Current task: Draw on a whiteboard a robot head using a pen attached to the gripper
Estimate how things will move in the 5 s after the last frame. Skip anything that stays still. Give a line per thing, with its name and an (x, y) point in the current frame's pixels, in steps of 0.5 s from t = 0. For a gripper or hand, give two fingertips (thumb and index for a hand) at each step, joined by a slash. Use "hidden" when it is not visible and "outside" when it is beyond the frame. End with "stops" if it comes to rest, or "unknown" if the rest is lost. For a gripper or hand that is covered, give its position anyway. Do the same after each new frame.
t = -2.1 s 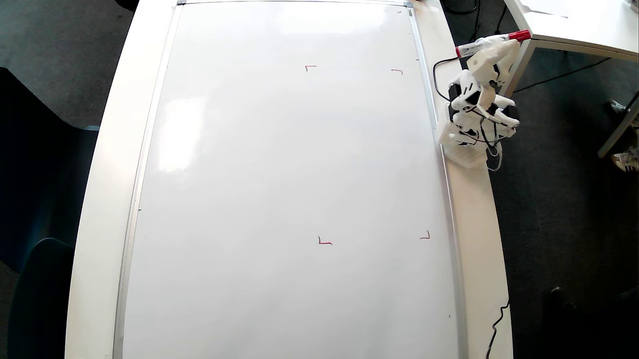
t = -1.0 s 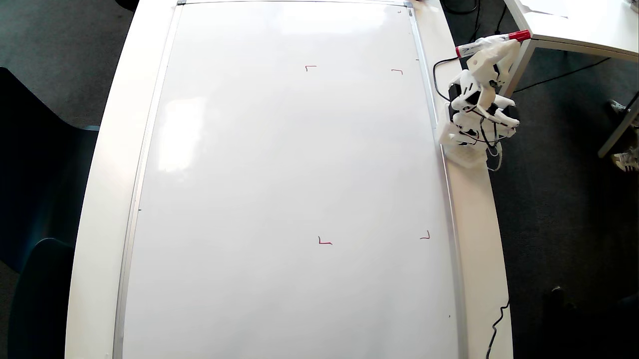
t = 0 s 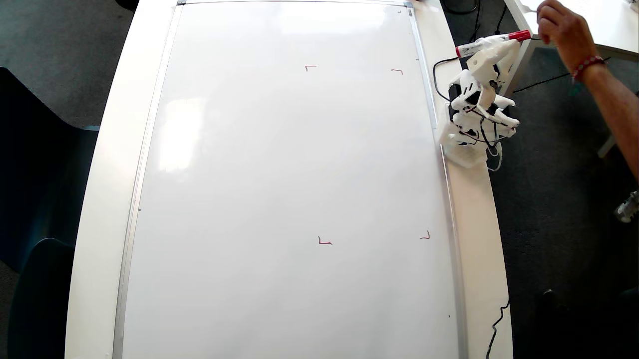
red and white marker: (489, 44) (489, 44) (489, 44) (478, 32) (442, 4) (397, 32) (368, 127) (353, 152) (338, 164) (335, 166) (350, 161)
red marker cap: (519, 36) (581, 17) hidden hidden hidden hidden hidden hidden hidden hidden hidden
human hand: (546, 42)/(539, 23) (585, 25)/(580, 14) outside outside outside outside outside outside outside outside outside
gripper: (516, 40)/(516, 40) (516, 40)/(516, 40) (516, 40)/(516, 40) (517, 36)/(517, 36) outside (357, 63)/(357, 63) (359, 167)/(359, 167) (359, 185)/(359, 185) (343, 195)/(343, 195) (340, 195)/(340, 195) (358, 190)/(358, 190)

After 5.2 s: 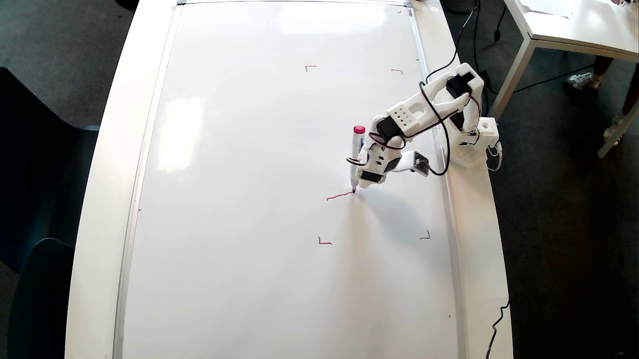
red and white marker: (356, 160) (375, 151) (383, 132) (378, 96) (376, 70) (351, 60) (327, 64) (325, 94) (329, 130) (332, 166) (334, 133)
gripper: (369, 186)/(369, 186) (400, 178)/(400, 178) (392, 155)/(392, 155) (388, 122)/(388, 122) (386, 96)/(386, 96) (357, 84)/(357, 84) (329, 87)/(329, 87) (324, 123)/(324, 123) (328, 166)/(328, 166) (341, 194)/(341, 194) (340, 163)/(340, 163)

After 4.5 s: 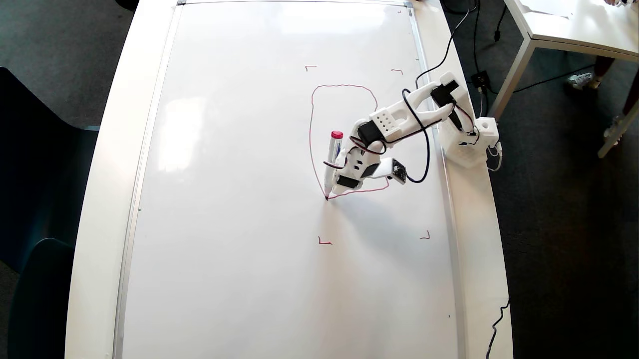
red and white marker: (332, 166) (334, 133) (356, 125) (353, 125) (352, 129) (345, 131) (333, 133) (329, 126) (339, 117) (351, 119) (352, 118)
gripper: (341, 194)/(341, 194) (340, 163)/(340, 163) (364, 152)/(364, 152) (361, 152)/(361, 152) (359, 154)/(359, 154) (354, 158)/(354, 158) (337, 161)/(337, 161) (336, 151)/(336, 151) (348, 143)/(348, 143) (362, 141)/(362, 141) (363, 152)/(363, 152)

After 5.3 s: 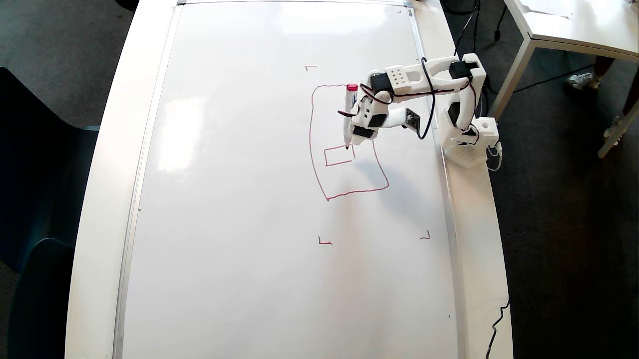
red and white marker: (349, 117) (348, 88) (346, 92) (345, 95) (337, 98) (329, 97) (333, 82) (345, 81) (352, 87) stops
gripper: (357, 144)/(357, 144) (355, 112)/(355, 112) (353, 118)/(353, 118) (357, 123)/(357, 123) (342, 123)/(342, 123) (332, 122)/(332, 122) (336, 106)/(336, 106) (350, 106)/(350, 106) (360, 110)/(360, 110) (358, 123)/(358, 123) (358, 115)/(358, 115)

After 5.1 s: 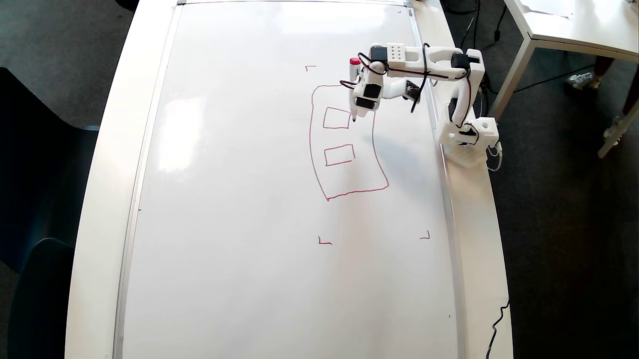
red and white marker: (354, 90) (356, 97) (358, 104) (359, 108) (358, 107) (357, 107) (356, 104) (359, 101) (362, 99) (363, 107) (353, 94)
gripper: (363, 116)/(363, 116) (375, 129)/(375, 129) (373, 133)/(373, 133) (363, 134)/(363, 134) (361, 126)/(361, 126) (362, 128)/(362, 128) (363, 131)/(363, 131) (366, 124)/(366, 124) (374, 126)/(374, 126) (376, 133)/(376, 133) (372, 127)/(372, 127)

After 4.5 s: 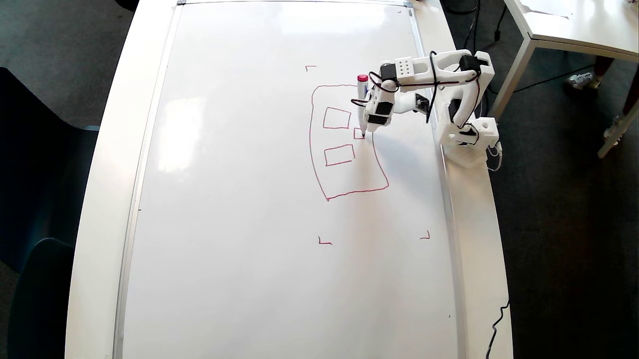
red and white marker: (363, 107) (353, 94) (337, 94) (317, 104) (312, 110) (300, 113) (297, 121) (293, 124) (290, 116) (296, 108) (302, 113)
gripper: (376, 133)/(376, 133) (372, 127)/(372, 127) (332, 125)/(332, 125) (317, 132)/(317, 132) (318, 137)/(318, 137) (306, 141)/(306, 141) (303, 146)/(303, 146) (295, 155)/(295, 155) (292, 138)/(292, 138) (308, 134)/(308, 134) (306, 139)/(306, 139)

